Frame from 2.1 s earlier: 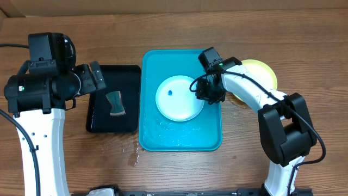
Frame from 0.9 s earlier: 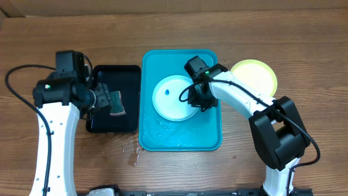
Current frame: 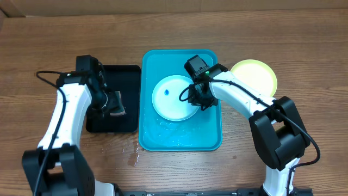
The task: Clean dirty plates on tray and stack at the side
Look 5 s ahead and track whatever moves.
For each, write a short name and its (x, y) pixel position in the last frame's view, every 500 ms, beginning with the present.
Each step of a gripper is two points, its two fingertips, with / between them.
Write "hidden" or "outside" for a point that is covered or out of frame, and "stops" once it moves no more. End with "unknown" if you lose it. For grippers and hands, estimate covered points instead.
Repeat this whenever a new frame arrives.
green sponge: (115, 103) (116, 104) (116, 105) (117, 105) (117, 105) (119, 106) (117, 101) (112, 87) (106, 74) (139, 84) (157, 96)
robot's left gripper: (107, 113)/(118, 108) (108, 109)/(117, 105) (112, 108)/(118, 106) (112, 108)/(121, 104) (117, 105)/(123, 103) (119, 105)/(120, 105) (118, 105)/(118, 105) (118, 108)/(118, 108) (102, 72)/(102, 72) (147, 85)/(148, 85) (158, 95)/(158, 95)
robot's right gripper: (196, 102)/(202, 103) (197, 104)/(203, 105) (197, 103)/(203, 104) (195, 101)/(202, 102) (195, 101)/(202, 102) (196, 100)/(199, 100) (196, 101)/(200, 101) (196, 102)/(200, 102) (195, 101)/(195, 101) stops

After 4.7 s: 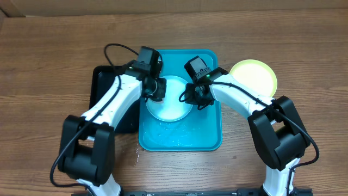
green sponge: (157, 94) (158, 97) (168, 84) (158, 93) (161, 97) (169, 87) (163, 97) (163, 94) (160, 101) (175, 102) (138, 82)
robot's left gripper: (158, 91)/(158, 91) (159, 96)/(159, 96) (169, 83)/(169, 83) (161, 93)/(161, 93) (165, 99)/(165, 99) (167, 85)/(167, 85) (161, 100)/(161, 100) (172, 91)/(172, 91) (161, 99)/(161, 99) (177, 101)/(177, 101) (137, 82)/(137, 82)

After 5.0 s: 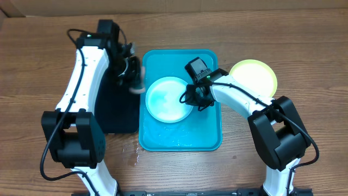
light blue plate: (169, 100) (169, 100) (169, 93) (170, 76) (156, 64) (134, 54) (115, 45) (141, 45) (173, 46) (202, 57) (230, 70)
green sponge: (138, 82) (124, 102) (118, 111) stops
robot's left gripper: (137, 82)/(137, 82) (116, 109)/(123, 107) (106, 75)/(123, 68) (83, 80)/(114, 67) stops
robot's right gripper: (193, 102)/(194, 102) (193, 102)/(194, 102) (191, 102)/(196, 102) (196, 96)/(197, 96) (173, 61)/(173, 62) (149, 69)/(149, 69) (150, 41)/(150, 41) (149, 40)/(149, 40) (194, 52)/(194, 52) (274, 73)/(274, 73) (269, 82)/(274, 85)

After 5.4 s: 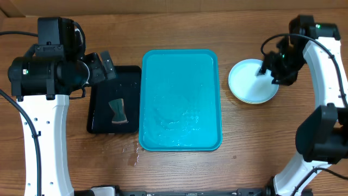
robot's left gripper: (81, 80)/(112, 68) (81, 80)/(112, 68) (81, 80)/(112, 68) (81, 80)/(112, 68) (81, 80)/(112, 68) (81, 80)/(112, 68) (81, 80)/(112, 68) (81, 80)/(112, 68) (79, 77)/(111, 64) (35, 89)/(78, 79) (32, 133)/(71, 127)
robot's right gripper: (255, 75)/(271, 82) (244, 69)/(268, 76) (253, 37)/(280, 41) (303, 155)/outside (268, 128)/(315, 110) (261, 107)/(296, 100) (254, 110)/(283, 109) stops

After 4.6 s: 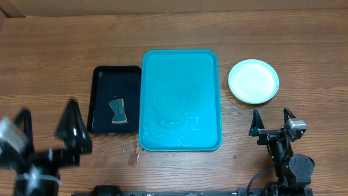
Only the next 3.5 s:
robot's left gripper: (32, 108)/(75, 99) (29, 132)/(68, 130) (78, 108)/(105, 106) (93, 119)/(117, 111) stops

